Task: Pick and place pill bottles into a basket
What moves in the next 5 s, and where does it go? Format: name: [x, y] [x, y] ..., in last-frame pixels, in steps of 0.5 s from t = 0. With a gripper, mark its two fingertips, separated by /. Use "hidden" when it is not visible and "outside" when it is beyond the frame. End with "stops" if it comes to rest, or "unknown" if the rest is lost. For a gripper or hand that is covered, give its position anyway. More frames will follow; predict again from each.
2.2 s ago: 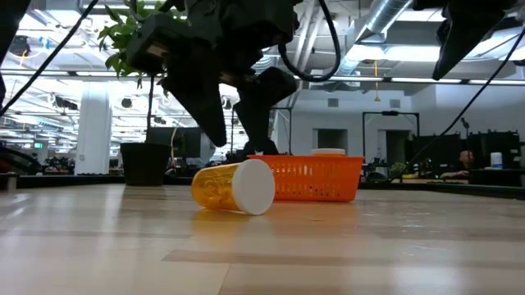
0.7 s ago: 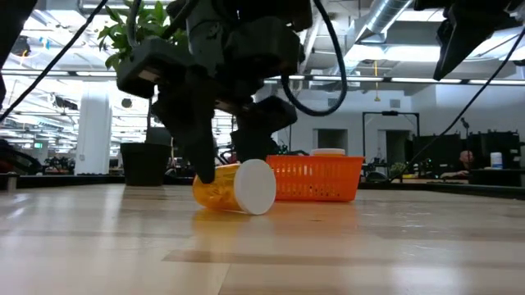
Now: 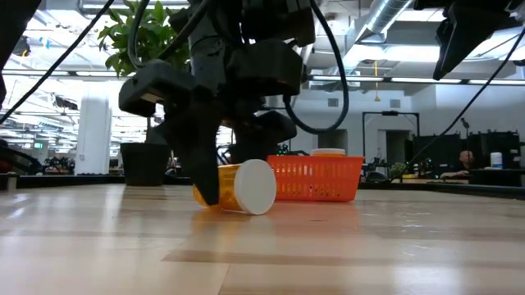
amber pill bottle with white cap: [235, 187] [235, 187] [242, 176] [265, 147] [283, 122] [288, 107] [300, 79] [304, 65] [299, 64] [293, 64] [292, 78]
robot's left gripper: [250, 204]/[213, 204] [247, 205]/[217, 206] [249, 200]/[221, 200] [275, 163]/[253, 164] [291, 140]/[276, 140] [294, 136]/[283, 132] [312, 86]/[309, 78] [322, 73]/[320, 59] [302, 69]/[304, 56] [303, 74]/[307, 64] [297, 77]/[303, 69]
robot's right gripper: [445, 71]/[437, 79] [442, 70]/[435, 78] [442, 70]/[435, 78] [441, 69]/[435, 78] [442, 70]/[435, 79] [446, 72]/[436, 79] [446, 72]/[437, 79] [442, 72]/[434, 78] [437, 75]/[431, 80] [432, 81]/[430, 83] [427, 84]/[427, 86]

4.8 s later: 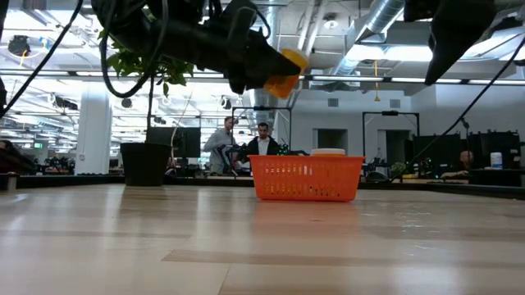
amber pill bottle with white cap: [286, 71] [301, 87] [304, 103] [307, 109] [310, 98] [311, 91] [312, 87] [311, 86] stops
robot's left gripper: [294, 81]/[300, 73] [311, 95]/[316, 82] [315, 117]/[321, 105] [316, 119]/[322, 108] [321, 106]/[326, 93] [323, 98]/[326, 84] [324, 96]/[326, 82] [324, 94]/[327, 79] [324, 93]/[326, 78] [325, 92]/[326, 77] [329, 88]/[330, 73]
robot's right gripper: [429, 83]/[428, 85] [426, 84]/[426, 85] [427, 84]/[425, 85] [402, 56]/[388, 70] [369, 52]/[349, 64] [353, 53]/[325, 60] [347, 51]/[312, 50] [343, 74]/[304, 67] [337, 78]/[302, 70] [331, 75]/[301, 68] [331, 73]/[305, 67]

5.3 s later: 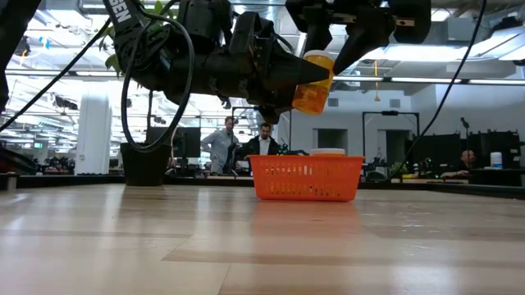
amber pill bottle with white cap: [314, 82] [315, 84] [316, 86] [364, 139] [400, 179] hidden hidden hidden hidden hidden hidden
robot's left gripper: [330, 90]/[330, 74] [330, 91]/[330, 75] [329, 95]/[331, 74] [308, 107]/[308, 83] [272, 119]/[275, 104] [268, 124]/[268, 107] [273, 106]/[268, 75] [247, 48]/[236, 8] [222, 29]/outside [219, 29]/outside [216, 25]/outside
robot's right gripper: [331, 73]/[306, 68] [332, 74]/[307, 69] [335, 75]/[309, 71] [335, 77]/[311, 73] [324, 114]/[313, 112] [350, 109]/[336, 108] [439, 51]/[392, 70] [523, 85]/[441, 107] outside/[485, 99] outside/[518, 120] outside/[522, 164]

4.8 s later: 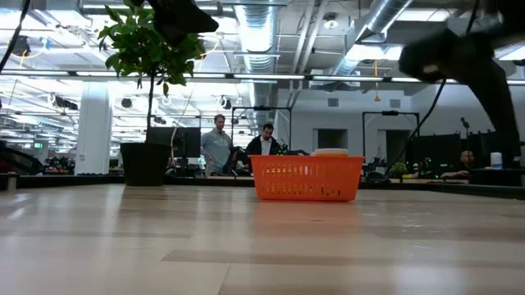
amber pill bottle with white cap: hidden hidden hidden [523, 198] [422, 160] [309, 120] [288, 118] [280, 126] [288, 154] [289, 179] [289, 179]
robot's left gripper: [217, 27]/outside [215, 25]/outside [215, 25]/outside [214, 26]/outside [209, 28]/outside [208, 27]/outside [202, 35]/outside [202, 34]/outside [203, 33]/outside [202, 32]/outside outside
robot's right gripper: outside/[521, 149] outside/[518, 175] outside outside [457, 179]/[409, 179] [322, 131]/[311, 137] [281, 120]/[279, 126] [283, 134]/[282, 138] [288, 145]/[287, 148] [291, 144]/[289, 148] [304, 7]/[301, 26]

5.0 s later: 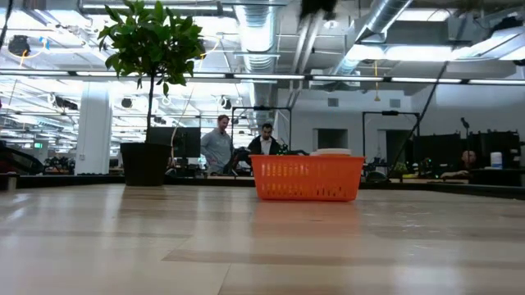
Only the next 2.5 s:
robot's left gripper: outside outside outside [150, 7]/outside [147, 37]/outside [149, 47]/[133, 9]
robot's right gripper: [304, 7]/[301, 26] outside outside [399, 13]/[390, 41] [408, 59]/[402, 83] [409, 79]/[406, 101]

